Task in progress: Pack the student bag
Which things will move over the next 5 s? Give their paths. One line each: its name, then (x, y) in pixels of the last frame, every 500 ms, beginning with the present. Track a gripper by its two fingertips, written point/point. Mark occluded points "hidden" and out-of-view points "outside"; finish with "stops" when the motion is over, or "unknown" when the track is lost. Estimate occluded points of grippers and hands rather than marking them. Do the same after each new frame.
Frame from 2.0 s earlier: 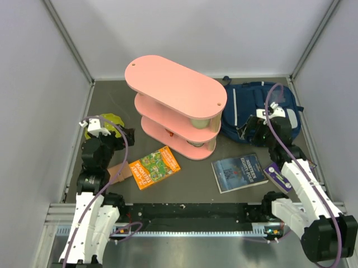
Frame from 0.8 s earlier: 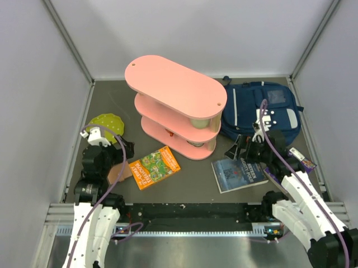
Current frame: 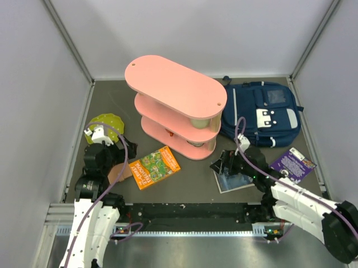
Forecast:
pink three-tier shelf with crockery: (177, 109) (177, 109) (170, 103) (163, 98) (156, 92) (156, 91) (156, 90) (156, 90) (152, 83) (150, 73) (149, 68)
left gripper: (122, 135)/(137, 145) (123, 135)/(138, 145) (124, 135)/(139, 146) (125, 135)/(140, 147) (126, 136)/(140, 147) (132, 131)/(146, 143) (138, 125)/(151, 139) (143, 120)/(156, 135) (147, 110)/(160, 125) (149, 100)/(163, 114) (150, 95)/(164, 109)
right gripper: (210, 166)/(220, 174) (206, 160)/(216, 168) (200, 149)/(208, 157) (194, 139)/(201, 146) (188, 128)/(193, 135) (185, 130)/(192, 136) (183, 131)/(191, 138) (180, 132)/(189, 138) (178, 123)/(187, 129) (177, 110)/(185, 116) (177, 102)/(186, 109)

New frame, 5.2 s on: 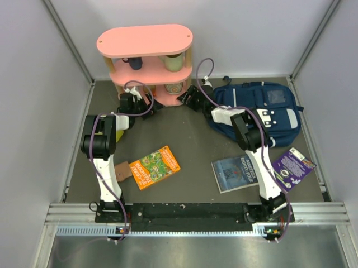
navy blue backpack: (255, 113) (255, 113) (255, 113) (254, 113) (253, 113) (247, 113) (236, 117) (228, 120) (227, 120) (227, 121) (221, 122)
left gripper: (150, 93)/(164, 107) (149, 99)/(164, 113) (150, 107)/(165, 120) (151, 115)/(167, 128) (152, 123)/(168, 136) (167, 133)/(182, 147) (202, 144)/(211, 159) (224, 150)/(232, 161) (228, 144)/(235, 150) (226, 145)/(230, 147) (213, 152)/(215, 154)
right gripper: (177, 99)/(186, 105) (179, 105)/(188, 111) (204, 113)/(212, 119) (236, 122)/(241, 127) (265, 131)/(268, 135) (261, 133)/(263, 136) (252, 132)/(254, 134) (246, 133)/(248, 135) (245, 129)/(247, 131) stops

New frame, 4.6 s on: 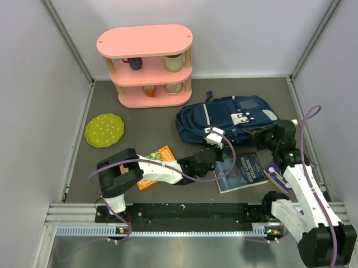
navy blue backpack: (227, 120) (219, 122) (217, 127) (218, 131) (218, 131) (222, 127) (223, 129) (225, 133) stops
left gripper: (223, 145)/(226, 146) (209, 155)/(211, 157) (213, 163)/(215, 166) (225, 165)/(227, 167) (226, 165)/(228, 167) (198, 158)/(200, 161) (208, 159)/(209, 161) (220, 164)/(221, 167) (220, 165)/(222, 167) (216, 162)/(217, 164) (211, 160)/(212, 162)
right gripper: (243, 130)/(246, 131) (246, 126)/(248, 128) (251, 123)/(256, 130) (247, 140)/(253, 150) (239, 154)/(241, 157) (245, 138)/(247, 140) (243, 138)/(249, 148) (233, 151)/(237, 163) (232, 154)/(235, 163) (231, 154)/(234, 160) (231, 154)/(233, 156)

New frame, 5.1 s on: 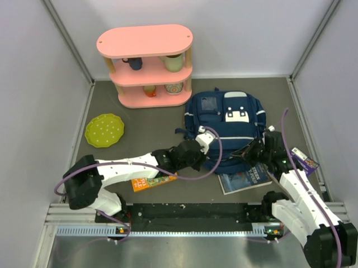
blue Nineteen Eighty-Four book: (243, 174) (243, 174) (243, 174) (243, 174) (243, 174) (244, 174) (243, 175) (242, 176) (241, 175) (239, 175) (236, 178)
left gripper: (205, 157)/(207, 159) (194, 139)/(196, 145) (190, 136)/(197, 146) (206, 151)/(211, 164) (220, 164)/(223, 180) (227, 174)/(228, 190) (229, 178)/(229, 192) (231, 181)/(230, 194) (228, 179)/(228, 193) (225, 175)/(225, 189) (220, 171)/(221, 185)
right gripper: (230, 154)/(233, 156) (232, 147)/(234, 149) (237, 143)/(250, 153) (232, 148)/(244, 159) (235, 152)/(245, 162) (256, 151)/(265, 162) (257, 155)/(265, 164) (255, 157)/(263, 165) (253, 155)/(262, 166) (251, 155)/(261, 168) (250, 159)/(258, 173)

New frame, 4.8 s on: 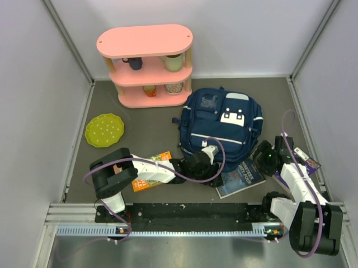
blue Nineteen Eighty-Four book: (238, 177) (233, 181) (233, 181) (232, 181) (231, 182) (231, 182) (230, 177) (226, 161) (221, 155) (215, 164) (213, 162)
left gripper: (221, 171)/(223, 185) (217, 171)/(218, 186) (216, 175)/(217, 188) (216, 179)/(217, 191) (215, 186)/(215, 195) (214, 188)/(214, 196) (211, 178)/(212, 187) (202, 151)/(207, 160) (199, 134)/(206, 145) (206, 140)/(212, 153) (210, 144)/(214, 155)
right gripper: (251, 157)/(259, 171) (247, 164)/(256, 176) (248, 162)/(257, 176) (247, 163)/(254, 171) (244, 163)/(250, 167) (244, 165)/(249, 169) (243, 161)/(247, 164) (238, 143)/(243, 147) (231, 136)/(235, 139) (223, 145)/(227, 148) (223, 144)/(229, 149)

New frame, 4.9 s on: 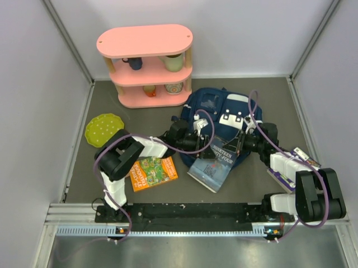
blue Nineteen Eighty-Four book: (214, 164) (206, 148) (200, 117) (200, 107) (201, 108) (211, 112) (246, 117) (265, 126) (269, 131) (269, 132) (273, 136)
left gripper: (211, 145)/(215, 156) (200, 136)/(203, 141) (192, 111)/(194, 114) (191, 104)/(193, 106) (192, 105)/(194, 108) (191, 109)/(196, 114) (193, 125)/(202, 134) (210, 144)/(216, 154) (216, 147)/(220, 157) (217, 148)/(220, 155) (219, 129)/(222, 134)
right gripper: (223, 146)/(228, 150) (229, 128)/(237, 138) (217, 138)/(232, 149) (208, 133)/(221, 146) (206, 128)/(217, 139) (214, 127)/(222, 136) (243, 131)/(248, 139) (259, 139)/(261, 145) (262, 144)/(265, 149) (263, 145)/(265, 150) (267, 149)/(269, 155)

